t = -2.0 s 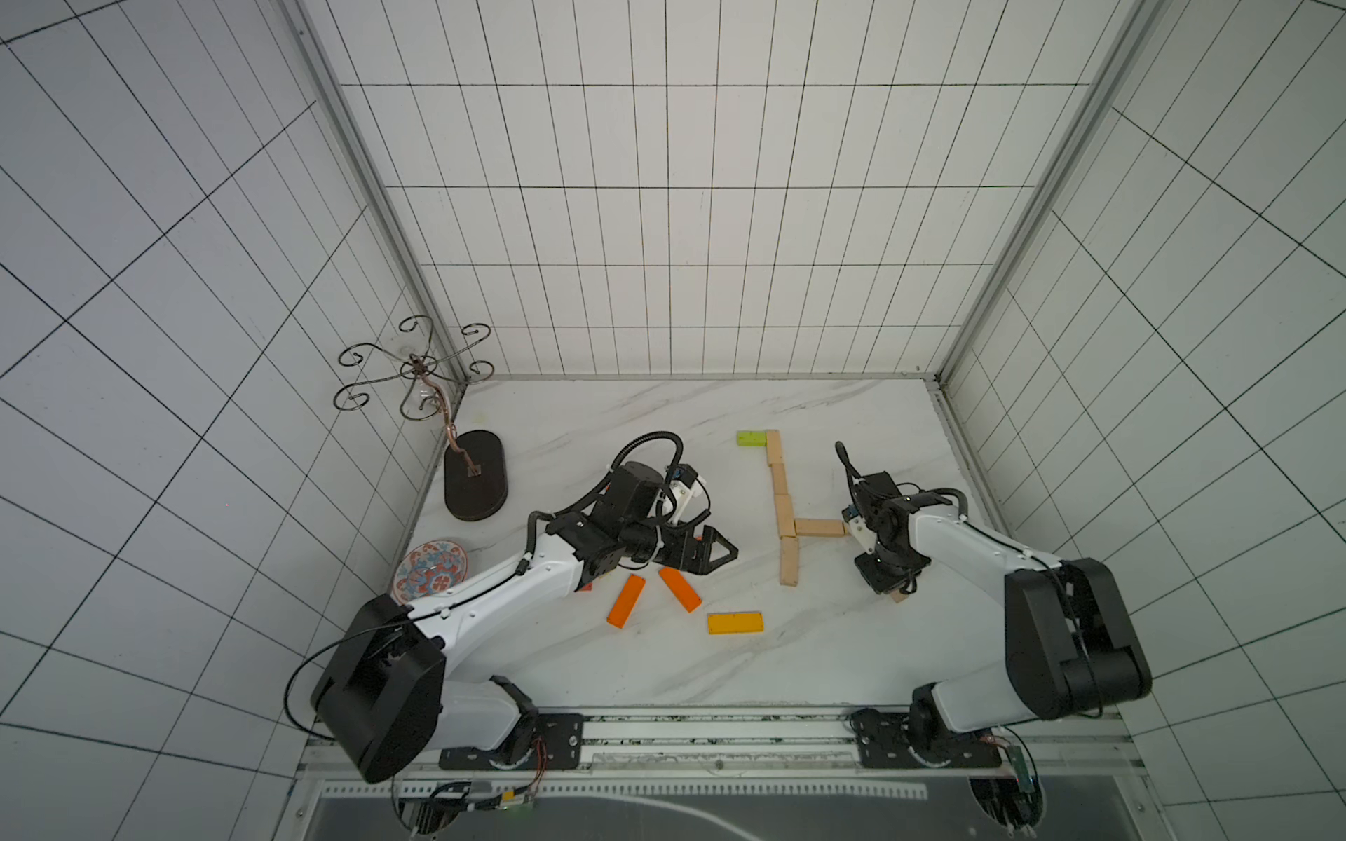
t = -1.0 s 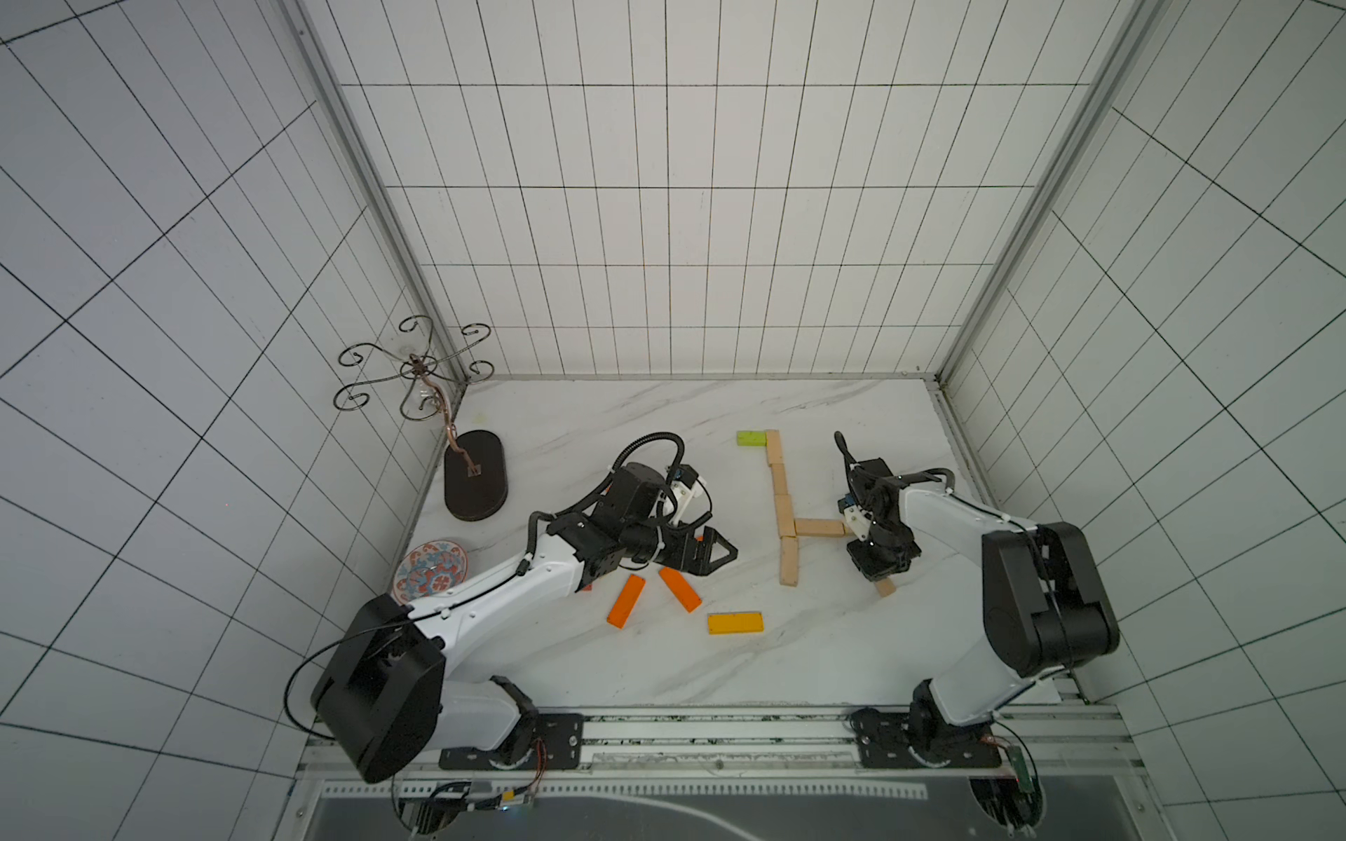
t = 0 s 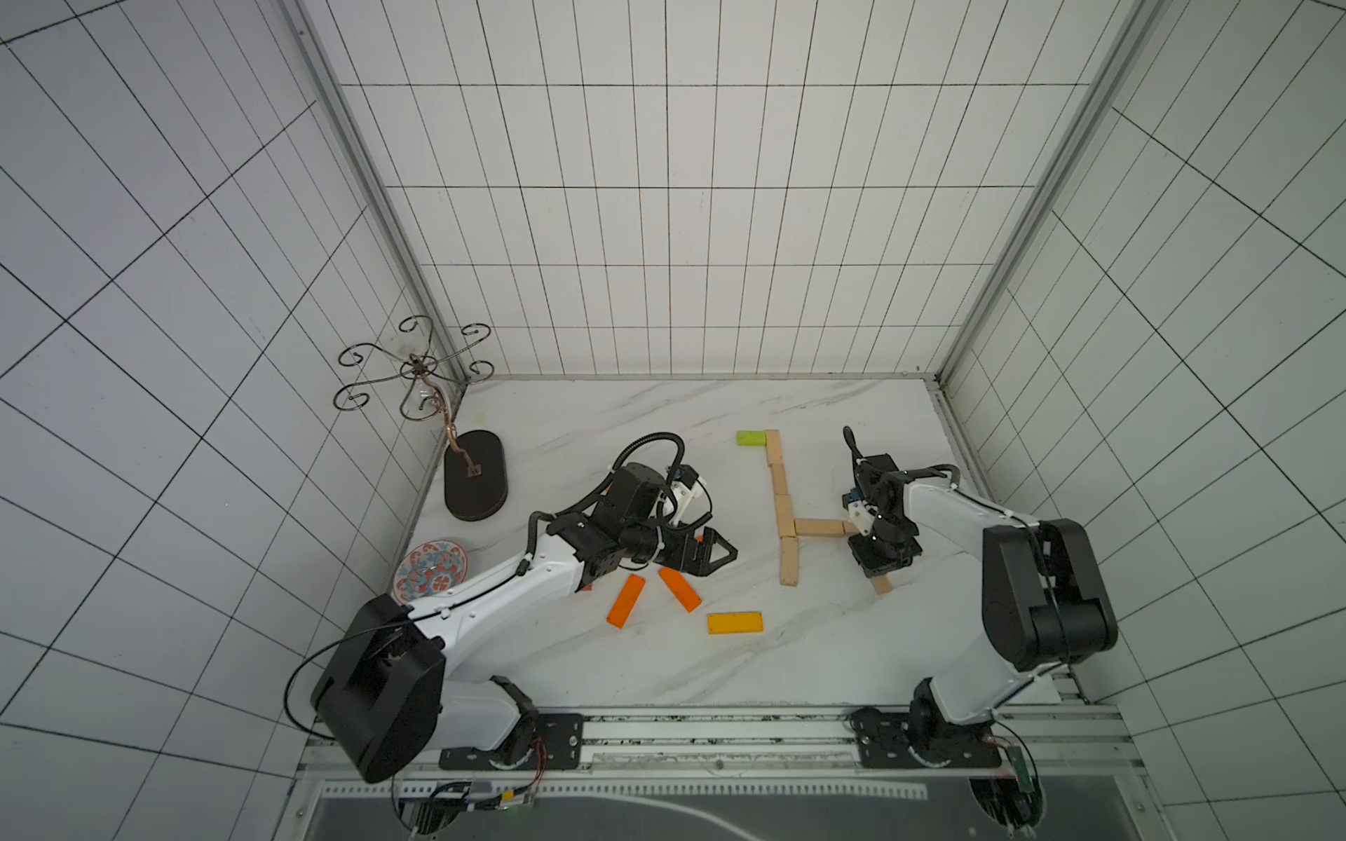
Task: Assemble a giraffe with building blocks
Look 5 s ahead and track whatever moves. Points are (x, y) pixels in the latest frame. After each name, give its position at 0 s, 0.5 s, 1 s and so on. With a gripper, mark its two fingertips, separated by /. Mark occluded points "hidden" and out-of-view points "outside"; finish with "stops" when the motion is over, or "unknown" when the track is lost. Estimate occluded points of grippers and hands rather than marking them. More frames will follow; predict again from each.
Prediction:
left gripper: (736, 557)/(738, 549) (736, 557)/(738, 549) (736, 557)/(738, 549) (736, 557)/(738, 549) (735, 557)/(737, 549) (733, 558)/(735, 549) (716, 557)/(725, 539) (690, 555)/(710, 527) (668, 555)/(693, 535) (646, 555)/(676, 543) (596, 567)/(641, 553)
right gripper: (862, 574)/(888, 566) (868, 567)/(895, 561) (867, 557)/(894, 553) (869, 555)/(896, 551) (867, 555)/(900, 551) (861, 544)/(909, 540) (863, 497)/(896, 481) (865, 457)/(866, 426) (836, 500)/(833, 473) (807, 544)/(800, 519) (795, 562)/(786, 539)

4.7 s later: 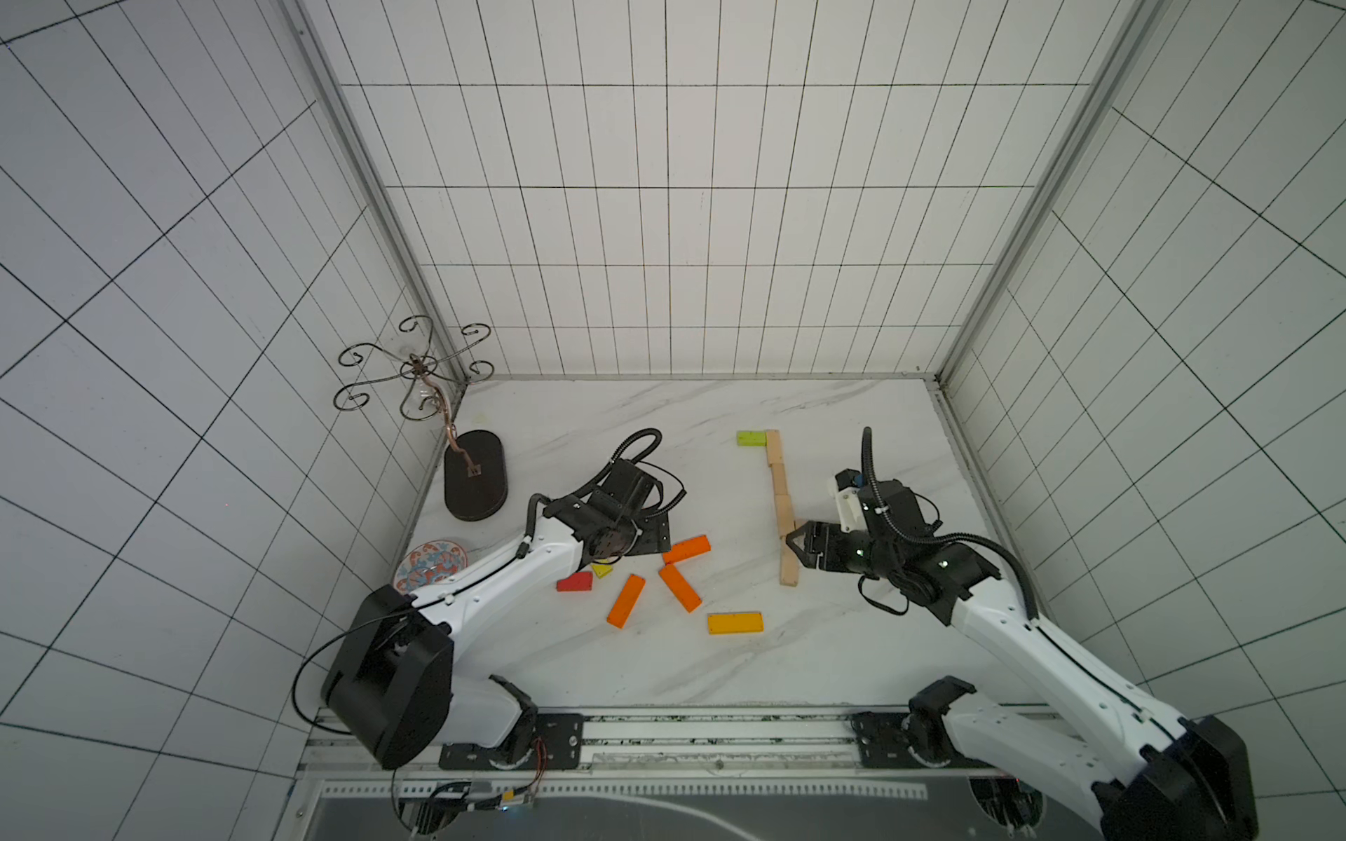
short red block: (574, 582) (574, 582) (574, 582) (574, 582) (592, 543) (615, 493) (637, 444) stops
left gripper: (637, 555)/(669, 547) (569, 574)/(623, 557) (540, 592)/(606, 573) (543, 595)/(604, 579) (565, 552)/(619, 541) (589, 499)/(639, 491) (614, 446)/(658, 442) (615, 444)/(656, 441) (616, 442)/(654, 440) (613, 442)/(659, 439) (599, 431)/(648, 427)

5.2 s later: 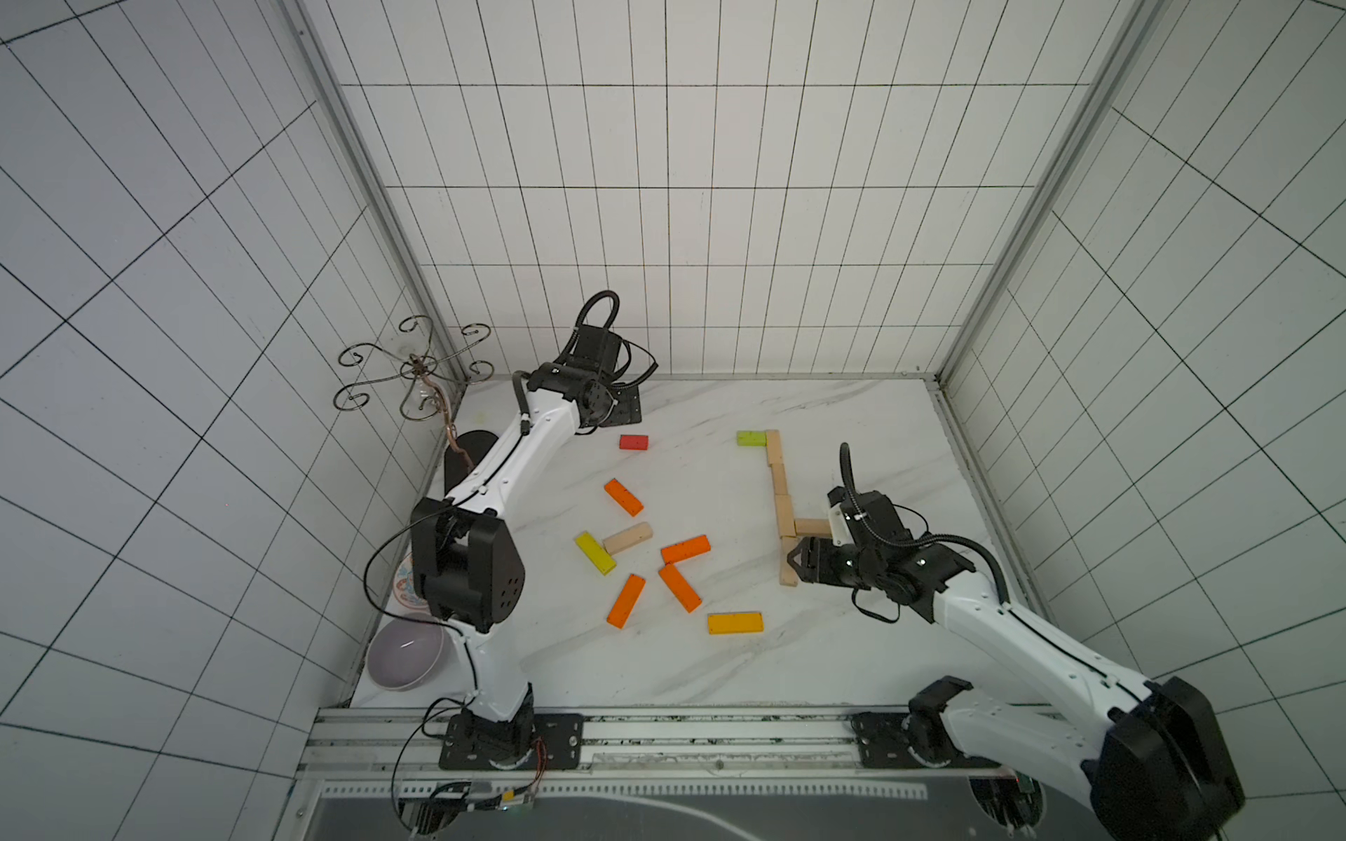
orange block: (623, 496) (623, 496) (623, 496) (627, 496) (626, 497) (644, 484) (651, 466) stops
left gripper: (591, 425)/(639, 418) (585, 505)/(650, 479) (593, 513)/(654, 488) (610, 513)/(645, 501) (611, 505)/(641, 502) (630, 484)/(659, 488) (637, 468)/(666, 470) (639, 462)/(666, 464) stops

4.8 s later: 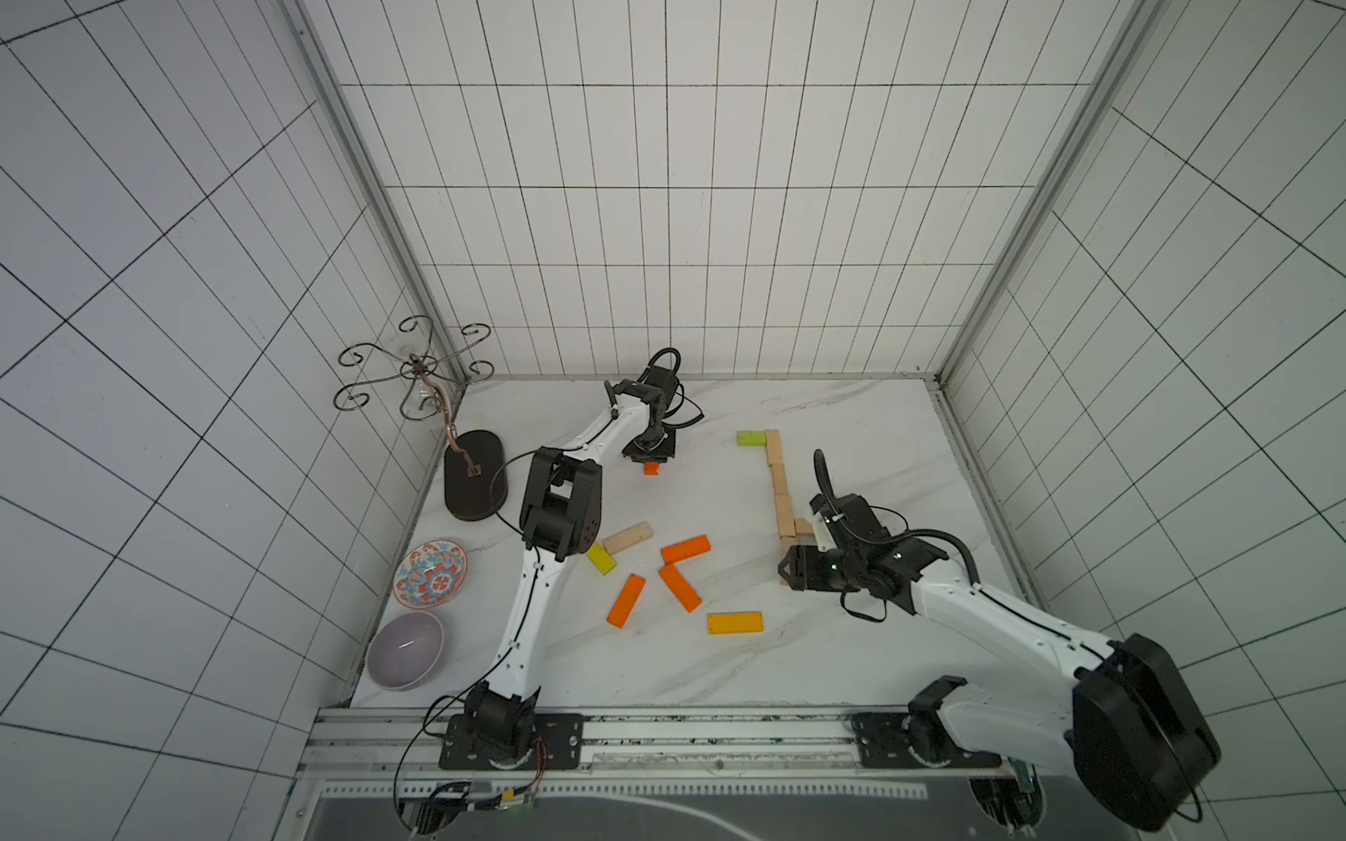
natural wood block: (627, 538) (627, 538) (627, 538) (627, 538) (627, 538) (627, 538) (625, 537) (630, 531) (638, 521) (644, 514) (646, 508)
left gripper: (637, 458)/(665, 458) (633, 458)/(668, 458) (630, 458)/(672, 458) (618, 460)/(663, 464) (592, 500)/(644, 512) (590, 519)/(639, 533) (602, 525)/(638, 540) (613, 524)/(643, 534) (624, 515)/(652, 521) (630, 507)/(658, 512) (633, 501)/(660, 505)
right gripper: (789, 582)/(778, 563) (789, 582)/(778, 563) (789, 582)/(778, 563) (787, 584)/(775, 563) (763, 611)/(745, 584) (750, 635)/(718, 594) stops

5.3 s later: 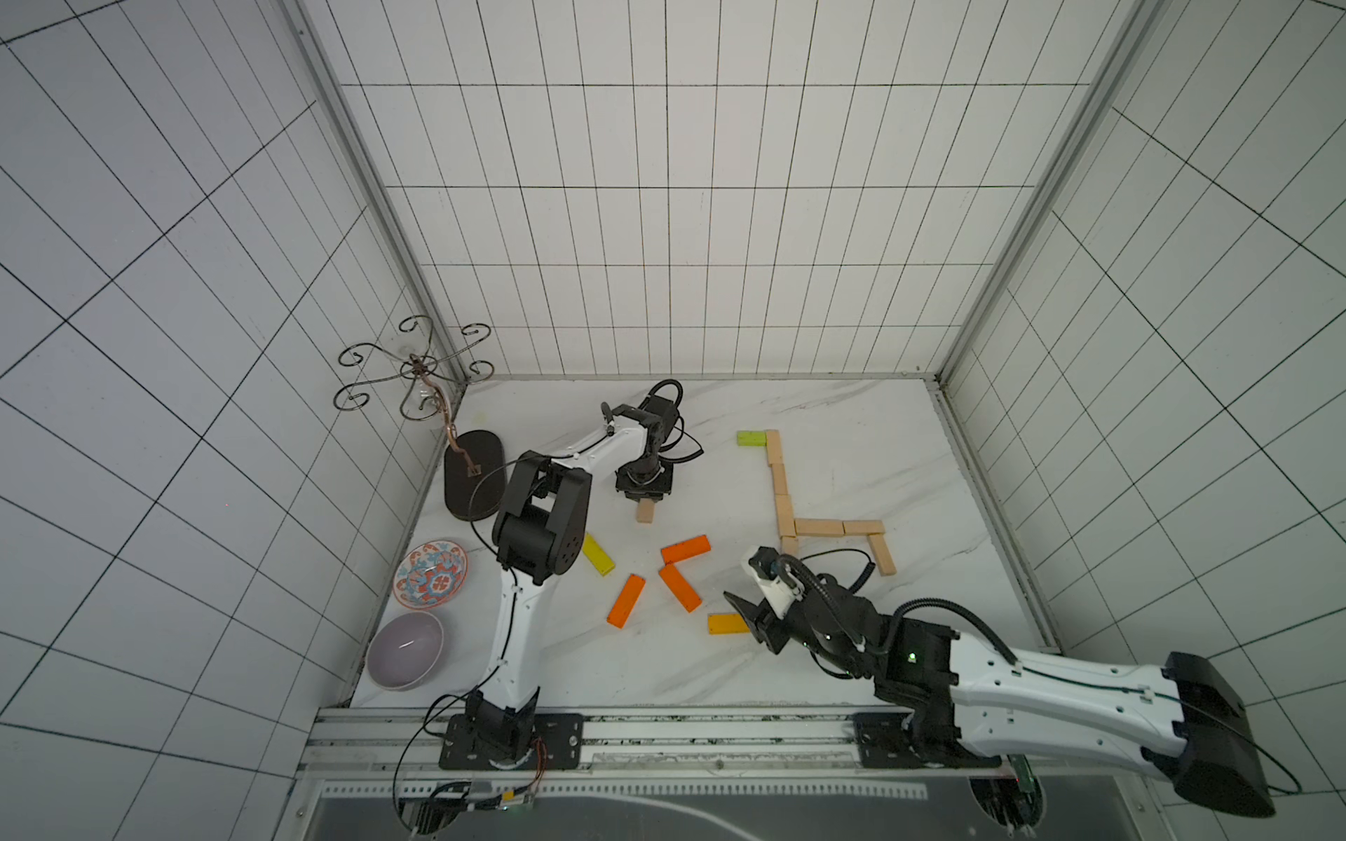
left gripper: (633, 496)/(660, 498) (635, 490)/(660, 492) (635, 488)/(660, 490) (633, 484)/(662, 486) (628, 482)/(665, 482) (622, 478)/(666, 480) (616, 475)/(667, 477) (605, 491)/(655, 498) (636, 527)/(679, 544) (660, 539)/(695, 559) (661, 540)/(691, 559)

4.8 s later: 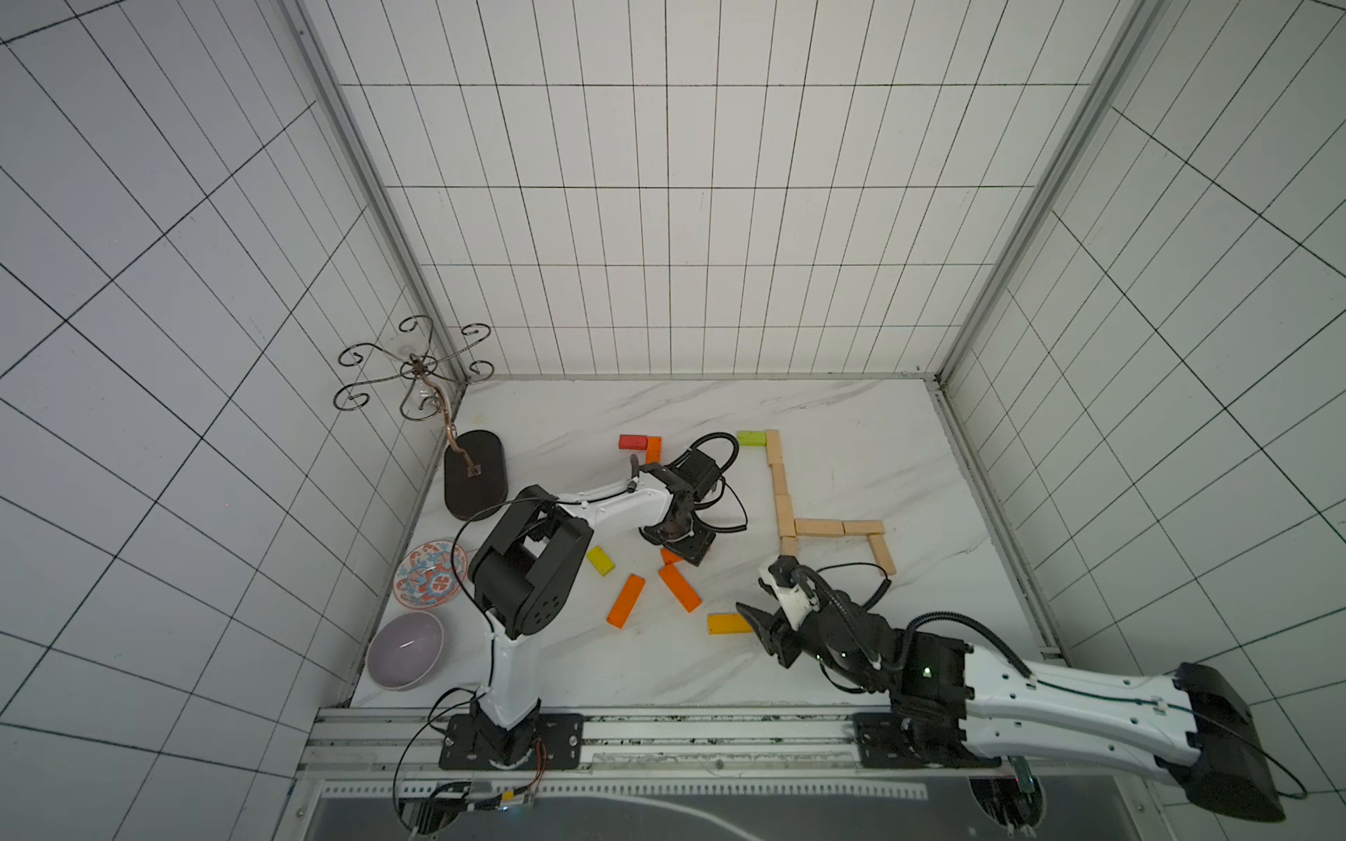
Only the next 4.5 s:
orange block: (683, 549) (665, 547) (637, 542) (642, 540) stops
left gripper: (667, 540)/(696, 561) (650, 540)/(679, 555) (623, 542)/(652, 549) (627, 540)/(656, 545) (629, 534)/(658, 538) (628, 534)/(658, 538) (627, 532)/(658, 536) (614, 532)/(665, 536) (650, 505)/(665, 479) (618, 547)/(631, 508)

